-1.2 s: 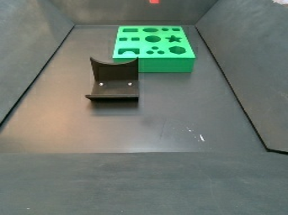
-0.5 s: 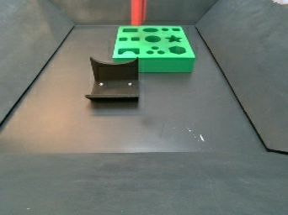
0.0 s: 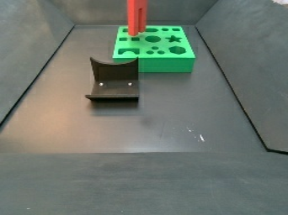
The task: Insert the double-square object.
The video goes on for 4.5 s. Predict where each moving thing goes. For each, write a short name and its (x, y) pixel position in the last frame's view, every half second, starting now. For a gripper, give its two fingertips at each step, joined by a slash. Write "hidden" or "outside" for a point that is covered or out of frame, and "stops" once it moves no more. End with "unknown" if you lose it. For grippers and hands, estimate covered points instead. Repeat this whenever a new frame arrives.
red double-square peg: (137, 7) (136, 6) (131, 10) (128, 12) (128, 13) (129, 13) (129, 14) (129, 19) (125, 24) (121, 26)
green block with shaped holes: (153, 48) (153, 48) (153, 48) (153, 48) (153, 48) (153, 48) (153, 47) (152, 47) (148, 46) (145, 45)
robot gripper: outside outside outside (128, 1)/(129, 0) (129, 2)/(130, 0) (130, 2)/(130, 0) (130, 3)/(130, 1) (131, 10)/(131, 7) (125, 16)/(126, 13) (121, 19)/(122, 16)

